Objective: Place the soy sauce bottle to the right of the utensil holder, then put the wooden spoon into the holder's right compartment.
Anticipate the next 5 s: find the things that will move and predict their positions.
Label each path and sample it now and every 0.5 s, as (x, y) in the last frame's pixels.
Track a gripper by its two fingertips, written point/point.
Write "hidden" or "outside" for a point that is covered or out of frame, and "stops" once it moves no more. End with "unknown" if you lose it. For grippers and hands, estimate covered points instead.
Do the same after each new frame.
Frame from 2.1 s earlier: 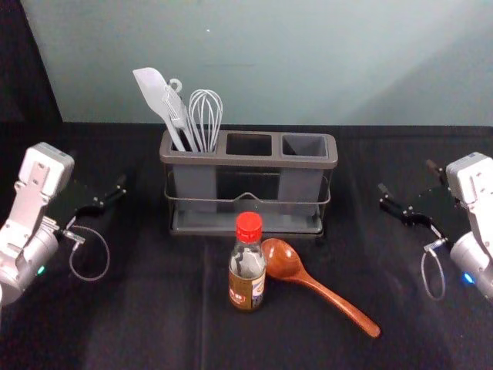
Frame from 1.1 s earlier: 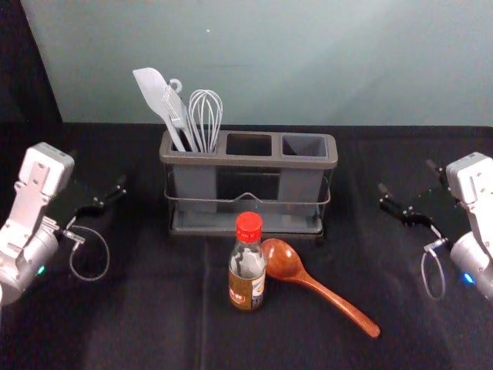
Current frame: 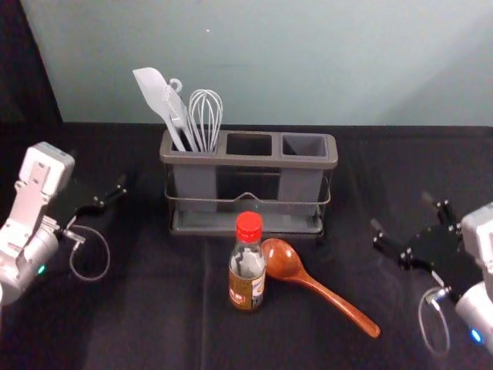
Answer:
soy sauce bottle with red cap: (247, 264) (247, 264) (247, 264) (247, 264) (247, 264) (247, 265) (256, 261) (303, 244) (363, 226) (377, 204) (369, 184)
robot's right gripper: (377, 225)/(425, 199) (335, 259)/(381, 225) (271, 275)/(315, 234) (228, 251)/(270, 211) (218, 244)/(261, 206) (228, 238)/(254, 214) (241, 226)/(259, 211) (291, 212)/(309, 197) (375, 192)/(394, 182) (378, 167)/(396, 158) (367, 144)/(385, 137)

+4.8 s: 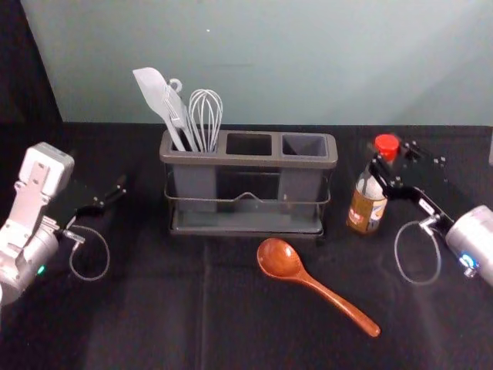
soy sauce bottle with red cap: (373, 187) (364, 181) (359, 180) (356, 180) stops
robot's right gripper: (373, 148)/(391, 140) (364, 143)/(381, 136) (361, 142)/(378, 135) (357, 145)/(374, 137) (356, 148)/(374, 140) (362, 135)/(403, 118) (333, 171)/(383, 144) (289, 245)/(332, 213) (286, 248)/(329, 217) (287, 249)/(329, 217) (276, 260)/(318, 226)

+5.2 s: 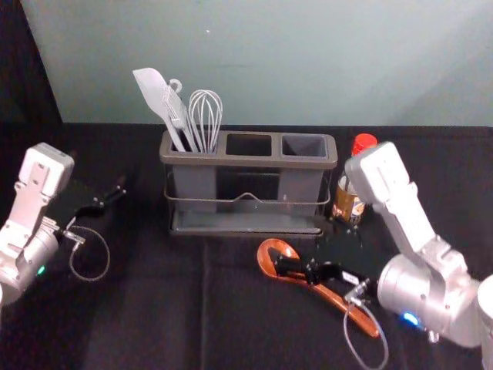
wooden spoon: (313, 284) (313, 284) (313, 284) (313, 284) (313, 284) (312, 285) (312, 285) (311, 285) (309, 274) (309, 253) (323, 196)
robot's right gripper: (276, 255)/(318, 221) (278, 246)/(320, 215) (273, 268)/(311, 237) (270, 277)/(306, 248) (266, 281)/(301, 252) (264, 282)/(298, 252) (261, 280)/(295, 250) (261, 281)/(295, 251) (264, 275)/(292, 249) (265, 243)/(296, 216) (284, 183)/(322, 156)

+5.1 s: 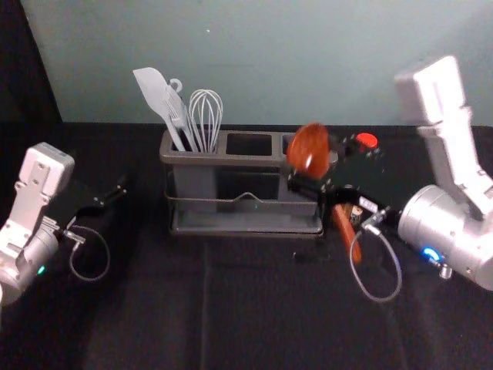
wooden spoon: (326, 185) (330, 171) (334, 156) (327, 125) (311, 82) (300, 54) (304, 83) (304, 112) (301, 130) (298, 141) (297, 144)
robot's right gripper: (288, 170)/(327, 144) (306, 133)/(350, 109) (305, 132)/(350, 108) (299, 96)/(344, 69) (273, 34)/(317, 8) (271, 25)/(315, 7) (278, 49)/(320, 35) (280, 82)/(321, 68) (276, 103)/(315, 88) (275, 114)/(313, 98) (276, 116)/(314, 99)

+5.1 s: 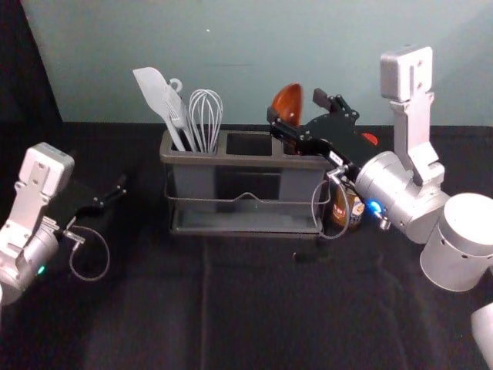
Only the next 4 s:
robot's right gripper: (274, 114)/(318, 96) (301, 56)/(355, 38) (411, 21)/(471, 12) (408, 83)/(459, 73) (392, 145)/(435, 135) (381, 156)/(422, 145) stops

